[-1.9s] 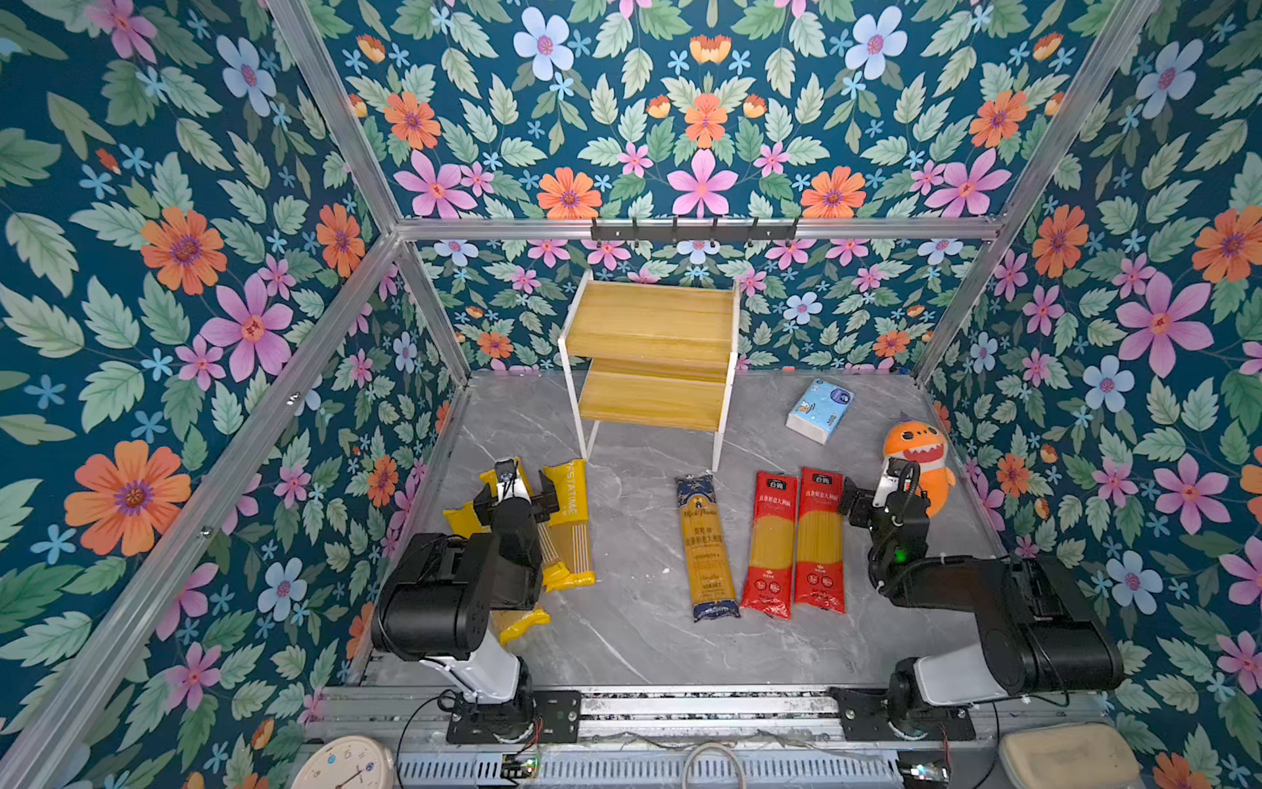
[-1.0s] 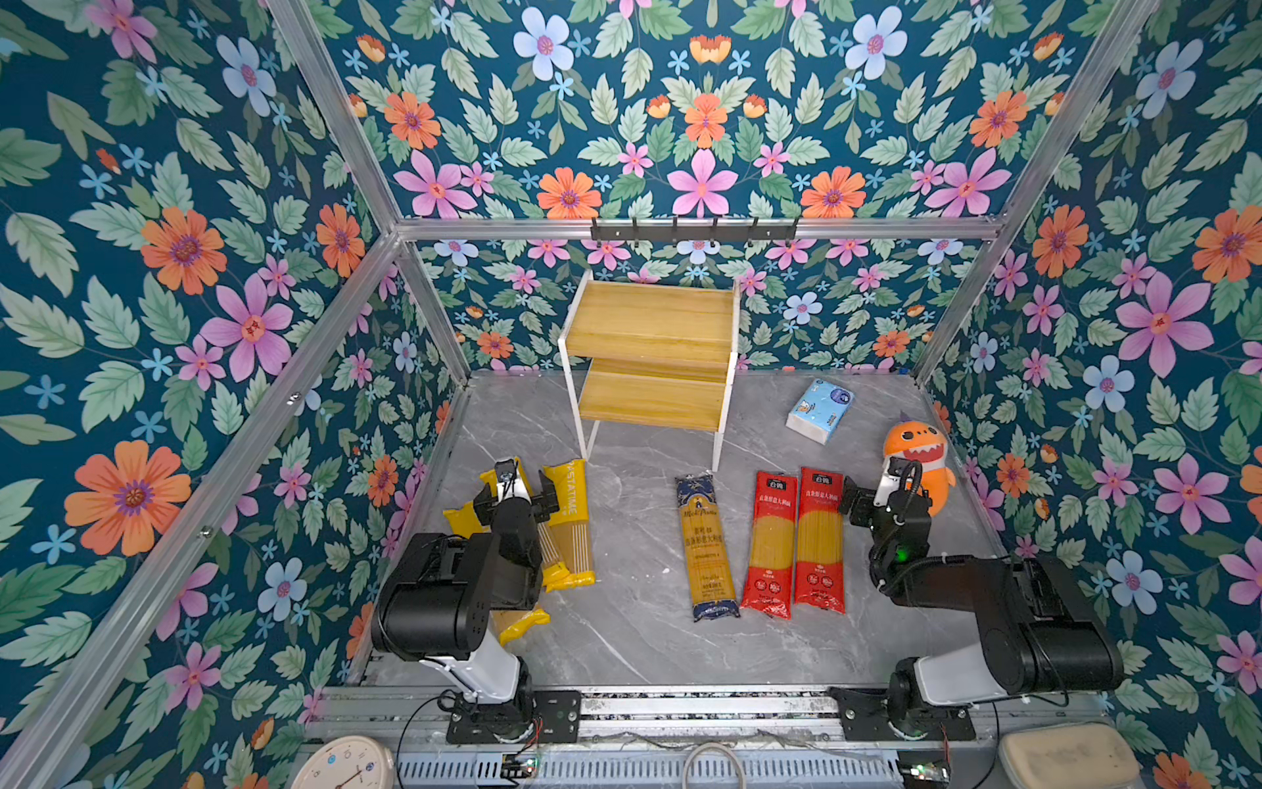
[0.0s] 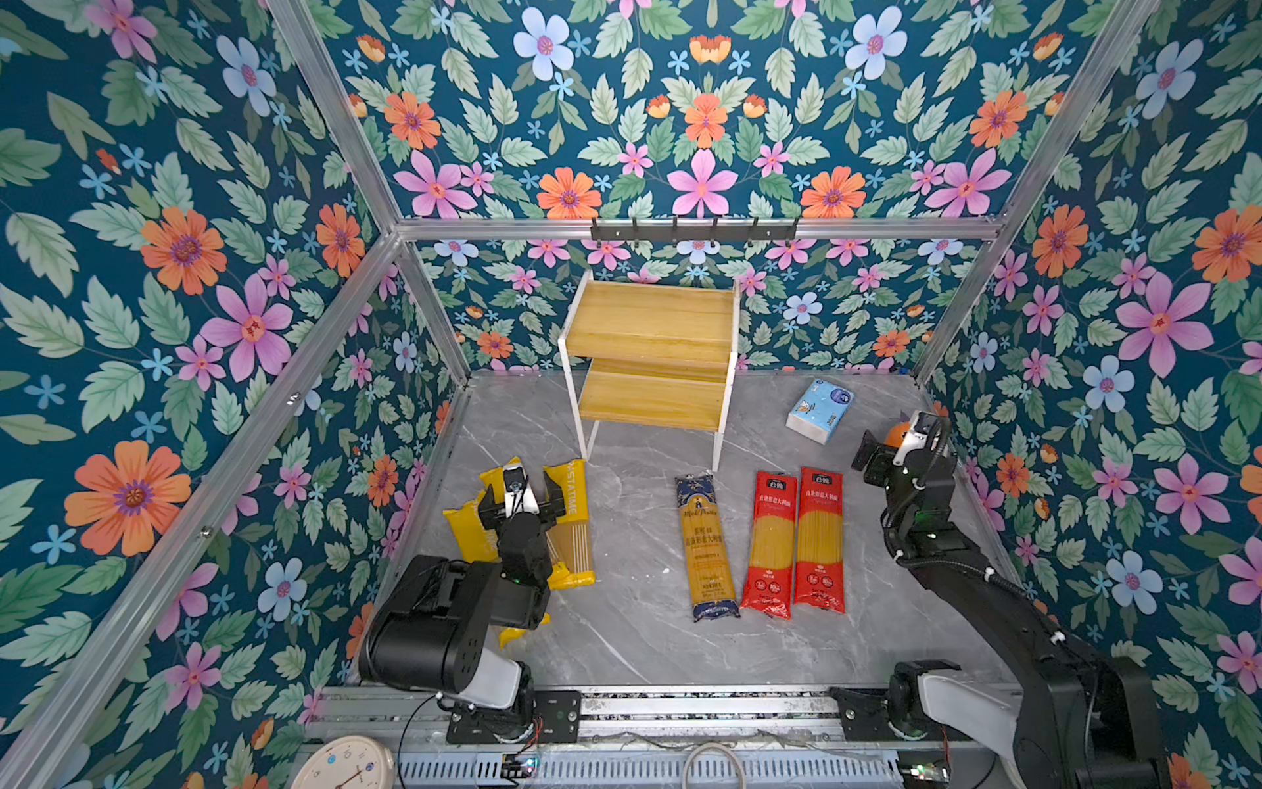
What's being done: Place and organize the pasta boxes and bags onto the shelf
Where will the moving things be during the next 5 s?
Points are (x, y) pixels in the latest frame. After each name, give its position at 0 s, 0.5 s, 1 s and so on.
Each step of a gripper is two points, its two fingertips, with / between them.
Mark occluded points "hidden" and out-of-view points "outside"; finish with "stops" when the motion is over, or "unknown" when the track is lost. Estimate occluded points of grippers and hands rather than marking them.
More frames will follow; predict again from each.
blue and yellow spaghetti bag: (706, 546) (706, 546) (706, 546) (706, 546) (696, 548) (694, 546) (706, 529) (704, 501) (700, 473) (689, 443) (680, 413)
robot's left gripper: (490, 486)/(540, 475) (482, 456)/(527, 433) (618, 499)/(650, 493) (674, 535)/(696, 527) (680, 539)/(687, 535) (680, 532)/(686, 528) (658, 495)/(668, 490) (645, 481)/(661, 477) (657, 481)/(671, 483) (678, 460)/(686, 463) (684, 446)/(687, 446)
robot's right gripper: (866, 435)/(917, 448) (830, 449)/(859, 468) (743, 523)/(764, 529) (717, 528)/(732, 537) (698, 539)/(711, 548) (699, 536)/(702, 538) (707, 519)/(708, 519) (707, 495)/(708, 495) (702, 468)/(702, 467) (679, 426)/(679, 425) (695, 425)/(703, 426)

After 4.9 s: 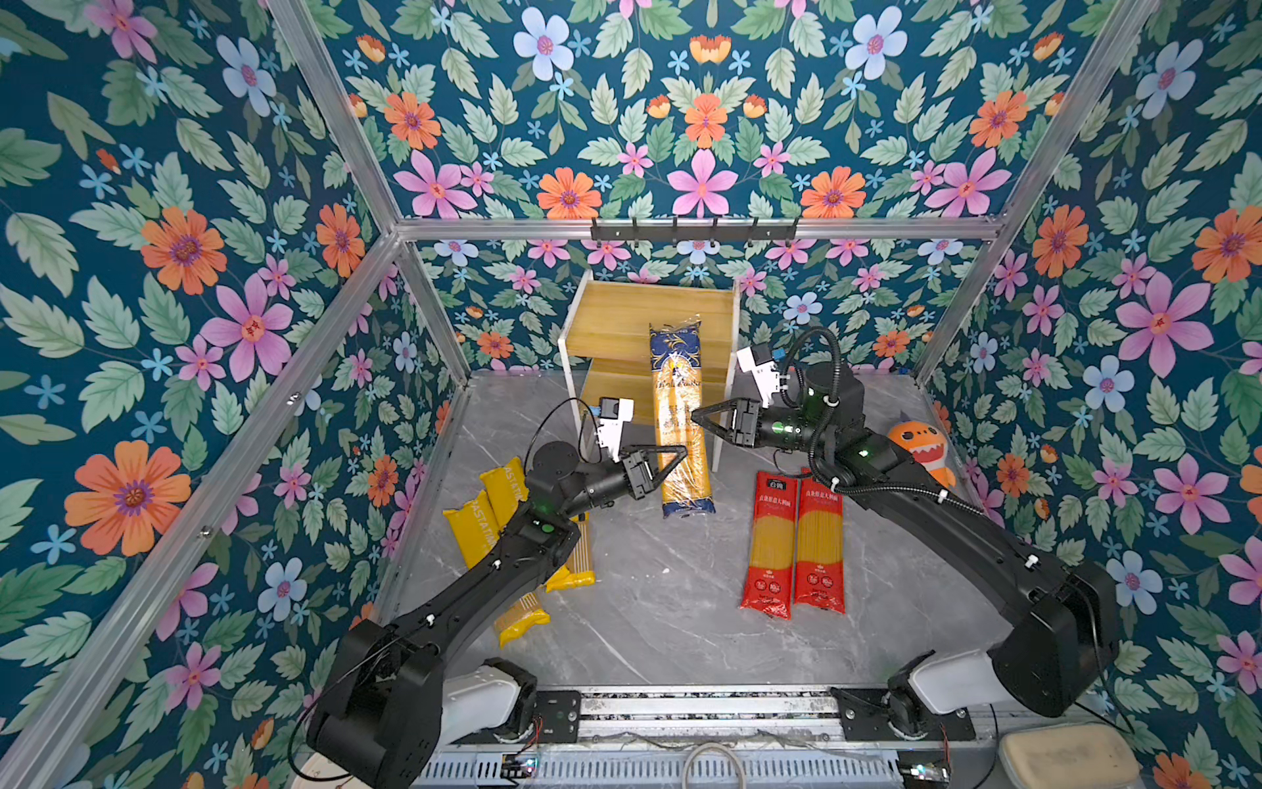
blue and yellow spaghetti bag: (680, 418) (680, 391) (670, 369) (653, 333) (652, 325) (654, 325) (609, 319) (594, 316) stops
robot's left gripper: (684, 449)/(687, 449) (683, 420)/(685, 419) (649, 398)/(657, 390) (588, 403)/(593, 381) (620, 383)/(625, 358) (646, 364)/(649, 349) (612, 356)/(612, 348) (589, 345)/(589, 337) (582, 349)/(582, 341) (574, 349)/(574, 328) (592, 428)/(605, 406)
robot's right gripper: (691, 416)/(696, 417) (684, 464)/(691, 466) (672, 429)/(674, 430) (640, 365)/(642, 369) (653, 372)/(664, 389) (695, 423)/(709, 436) (713, 442)/(730, 452) (717, 448)/(734, 457) (720, 455)/(738, 464) (725, 461)/(743, 471) (775, 525)/(796, 535)

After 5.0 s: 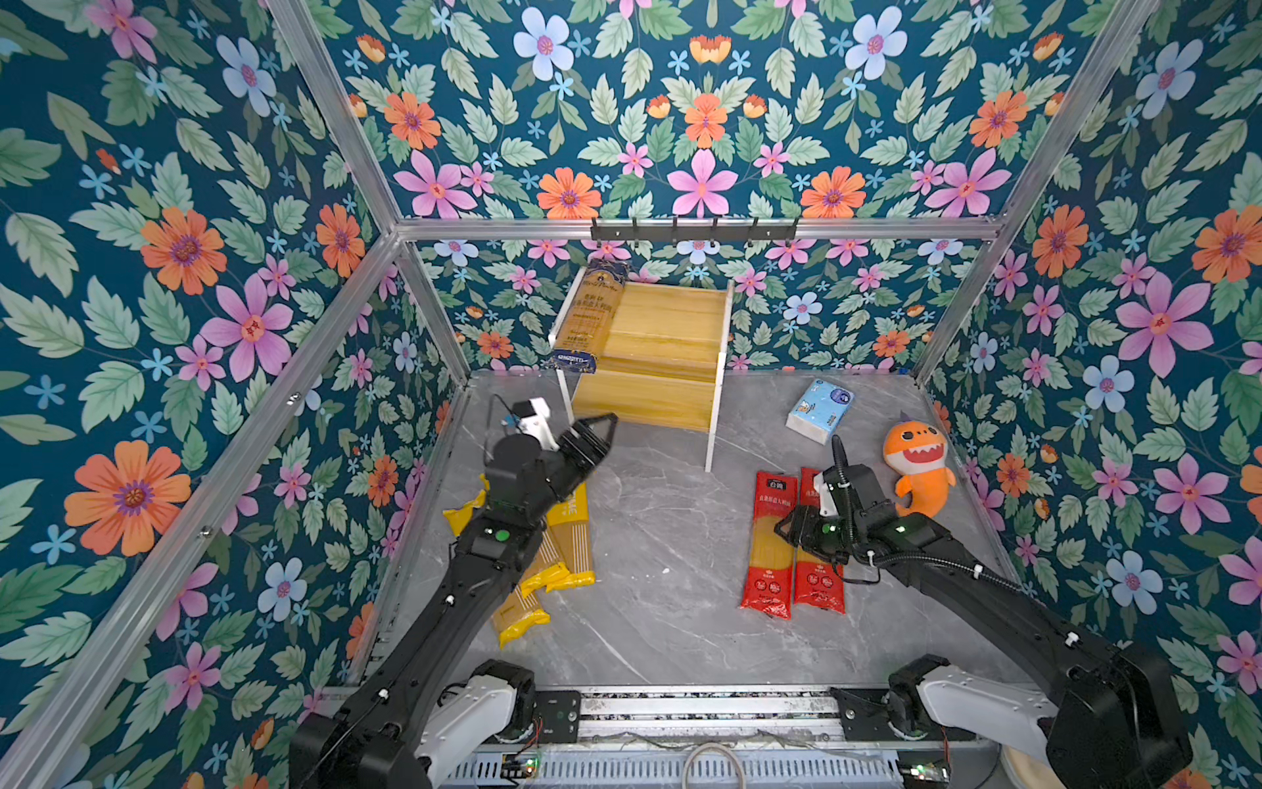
red spaghetti bag: (771, 542) (771, 542) (745, 540) (742, 539) (757, 518) (765, 481) (755, 456) (751, 451) (753, 432) (736, 394) (714, 372)
robot's left gripper: (600, 437)/(616, 417) (696, 529)/(726, 527) (719, 549)/(743, 550) (726, 546)/(742, 547) (713, 526)/(733, 526) (731, 478)/(750, 486) (752, 477)/(761, 485) (751, 482)/(755, 486) (740, 466)/(748, 473) (688, 456)/(701, 458) (679, 440)/(683, 438)
robot's right gripper: (775, 529)/(796, 540) (770, 534)/(792, 546) (759, 531)/(778, 545) (750, 519)/(760, 528) (758, 514)/(760, 516) (775, 461)/(776, 461) (760, 436)/(761, 436) (760, 447)/(766, 445) (750, 436)/(750, 435) (733, 379)/(733, 379) (716, 360)/(717, 362)

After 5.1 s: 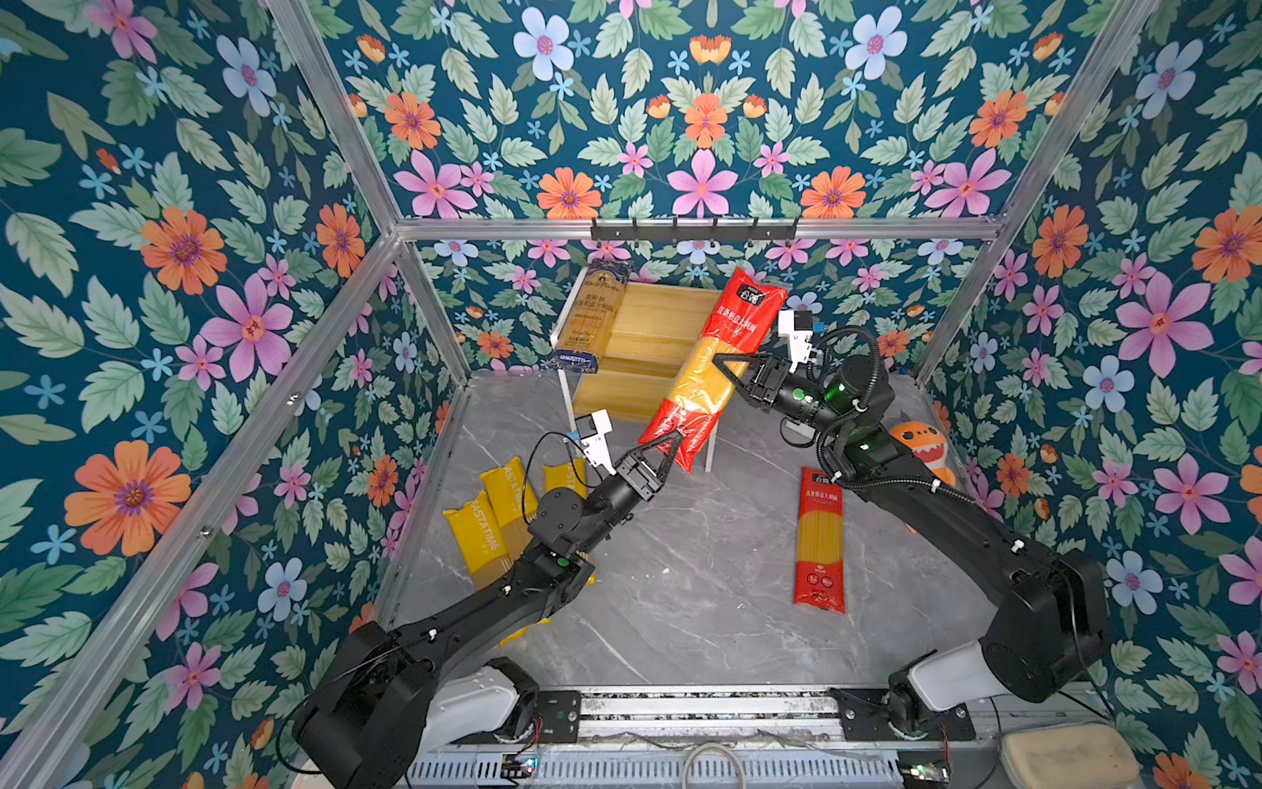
red spaghetti bag: (712, 369) (692, 361) (635, 339) (633, 325) stops
red spaghetti bag: (818, 538) (818, 538) (818, 538) (818, 538) (818, 538) (818, 538) (818, 538) (798, 546) (797, 546) (791, 543) (797, 493)
robot's left gripper: (678, 435)/(680, 434) (657, 408)/(658, 407) (620, 374)/(620, 373) (619, 359)/(619, 358) (614, 365)/(619, 350) (629, 430)/(646, 416) (697, 516)/(727, 515) (734, 527)/(764, 530) (766, 539)/(792, 545) (760, 538)/(783, 543) (736, 498)/(761, 511)
robot's right gripper: (715, 358)/(716, 361) (724, 353)/(726, 362) (742, 365)/(744, 375) (745, 379)/(749, 388) (745, 387)/(750, 395) (776, 440)/(791, 452) (801, 544)/(826, 555) (771, 555)/(796, 564) (813, 521)/(830, 540) (808, 515)/(810, 517) (808, 467)/(808, 467)

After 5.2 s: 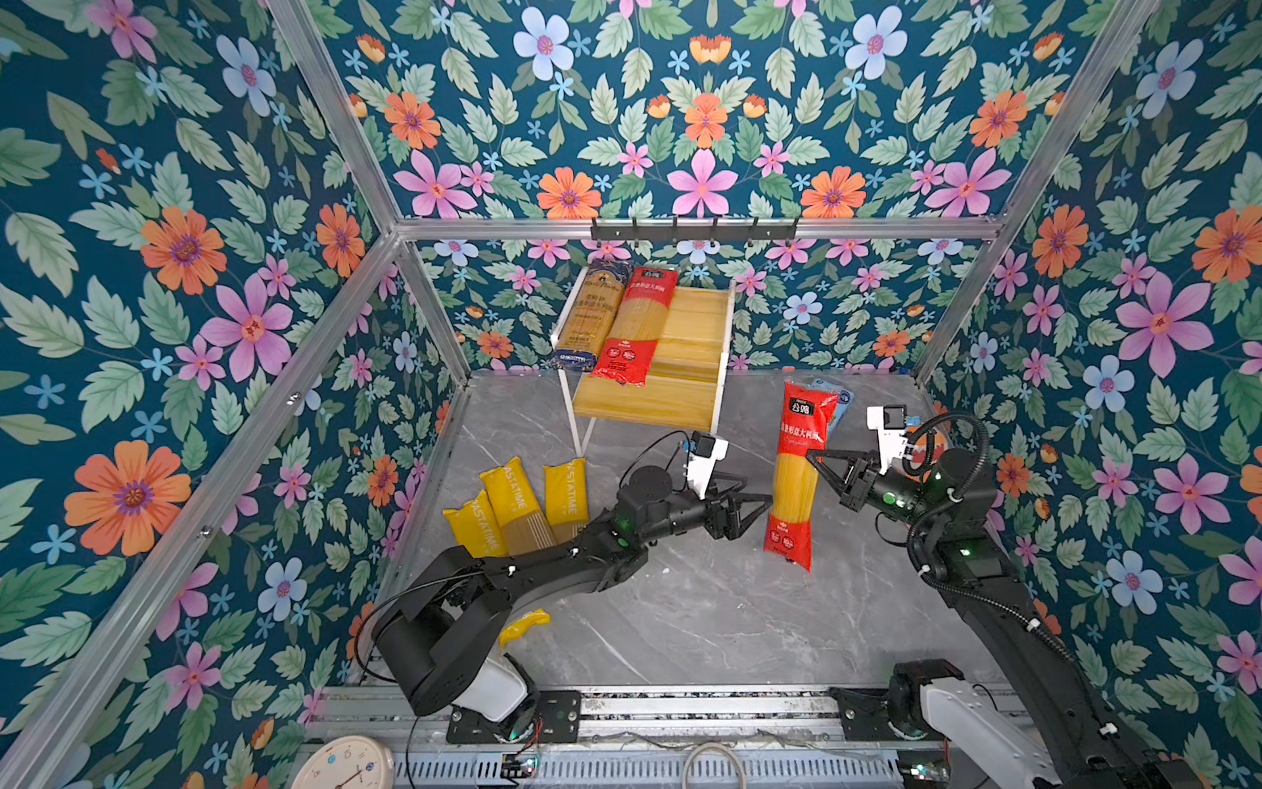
red spaghetti bag: (799, 475) (778, 460) (773, 460) (767, 451) (758, 426) (739, 361) (722, 359) (696, 351) (683, 331) stops
robot's left gripper: (749, 482)/(772, 500) (769, 486)/(780, 504) (767, 491)/(770, 495) (769, 490)/(772, 495) (732, 467)/(746, 484) (704, 447)/(716, 449) (701, 418)/(702, 417) (684, 401)/(685, 399) (685, 372)/(686, 369) (698, 364)/(701, 357) (691, 377)/(705, 353)
robot's right gripper: (807, 453)/(807, 452) (789, 439)/(788, 438) (791, 442)/(791, 431) (760, 454)/(765, 444) (753, 417)/(754, 415) (733, 349)/(733, 350) (720, 340)/(720, 343) (739, 335)/(739, 349) (779, 368)/(782, 381) (779, 383)/(786, 395) (776, 394)/(784, 407)

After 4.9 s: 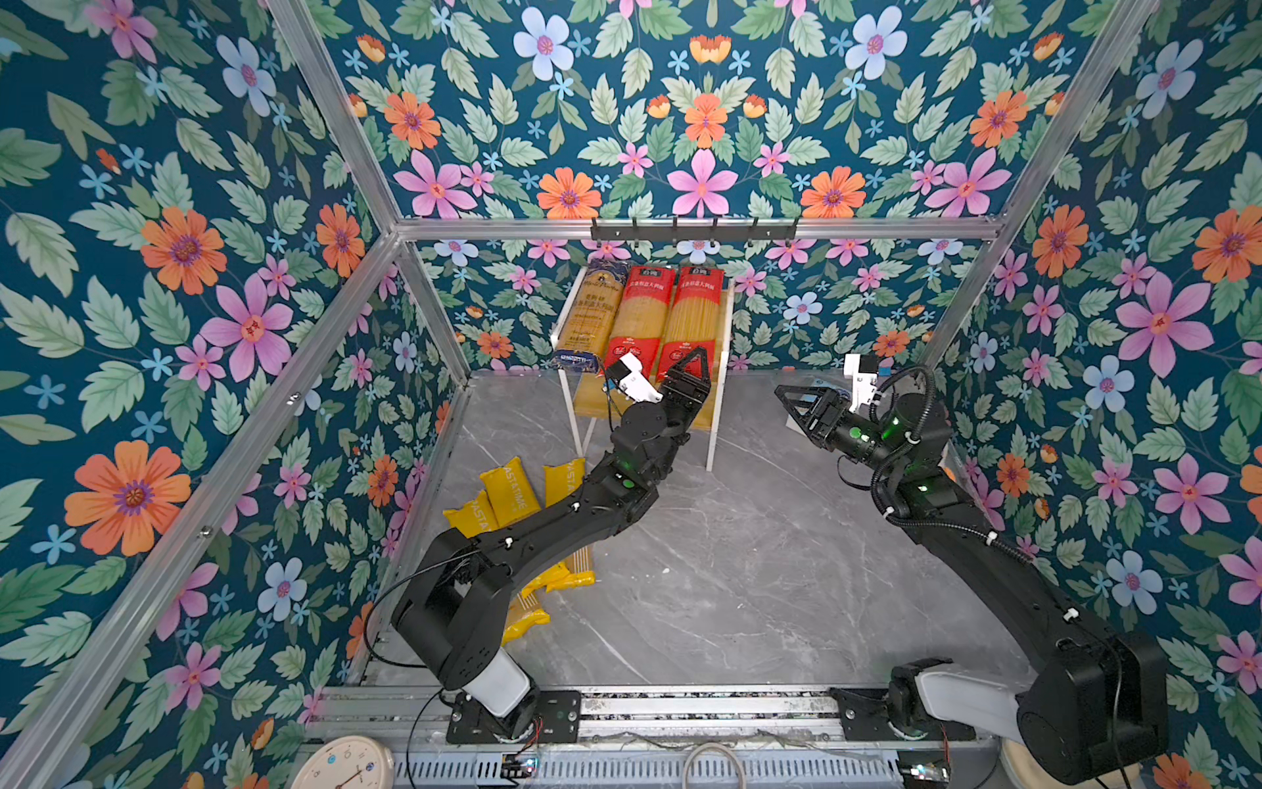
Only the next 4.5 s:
yellow pasta bag: (568, 525) (568, 525) (568, 525) (568, 525) (573, 525) (607, 532) (666, 547) (666, 547) (661, 527) (655, 478)
robot's left gripper: (695, 368)/(704, 350) (670, 418)/(695, 396) (615, 488)/(652, 473) (538, 519)/(579, 501) (524, 529)/(564, 509) (533, 526)/(572, 507) (606, 548)/(640, 537) (637, 557)/(653, 551) (632, 529)/(644, 522) (594, 523)/(616, 499)
robot's right gripper: (778, 389)/(785, 402) (743, 430)/(754, 442) (682, 494)/(699, 502) (606, 520)/(623, 526) (578, 531)/(586, 534) (633, 534)/(634, 534) (699, 548)/(710, 556) (675, 531)/(686, 539) (674, 525)/(675, 526) (665, 458)/(665, 459)

